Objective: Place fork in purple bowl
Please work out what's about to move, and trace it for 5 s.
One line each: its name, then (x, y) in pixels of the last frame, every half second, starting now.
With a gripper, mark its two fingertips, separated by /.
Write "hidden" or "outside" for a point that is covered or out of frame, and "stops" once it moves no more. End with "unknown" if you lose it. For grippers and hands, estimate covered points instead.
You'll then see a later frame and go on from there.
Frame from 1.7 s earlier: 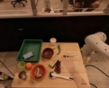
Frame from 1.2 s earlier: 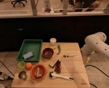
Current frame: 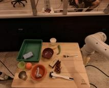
robot's right gripper: (85, 64)/(82, 51) (85, 64)/(82, 51) (85, 64)/(82, 51) (85, 64)/(82, 51) (85, 64)/(82, 51) (85, 64)/(82, 51) (85, 64)/(82, 51) (84, 64)/(81, 51) (80, 63)/(77, 51) (79, 63)/(76, 51) (78, 62)/(75, 51)

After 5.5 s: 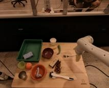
robot's right gripper: (77, 61)/(74, 50) (76, 60)/(73, 50) (75, 60)/(72, 50) (74, 60)/(72, 50) (73, 61)/(71, 51) (73, 61)/(71, 52) (73, 61)/(71, 52) (72, 61)/(71, 54) (72, 58)/(72, 56) (72, 57)/(72, 57) (72, 56)/(72, 55)

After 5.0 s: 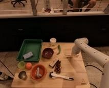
silver fork: (71, 55) (70, 55) (69, 55) (68, 55) (67, 55) (66, 55) (65, 55) (65, 55) (64, 55) (63, 55) (62, 55)
robot's right gripper: (72, 56)/(72, 55) (72, 54)/(72, 53) (72, 53)/(71, 51) (70, 51)/(70, 51) (68, 51)/(67, 51) (65, 52)/(65, 51) (62, 52)/(62, 51) (60, 52)/(59, 51) (57, 52)/(57, 51) (56, 51)/(55, 51) (55, 51)/(54, 50)

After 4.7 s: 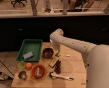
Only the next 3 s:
robot's right gripper: (56, 51)/(55, 51) (55, 51)/(54, 50) (55, 51)/(53, 49) (64, 56)/(58, 49) (65, 59)/(60, 51) (64, 61)/(60, 53) (64, 61)/(62, 55)

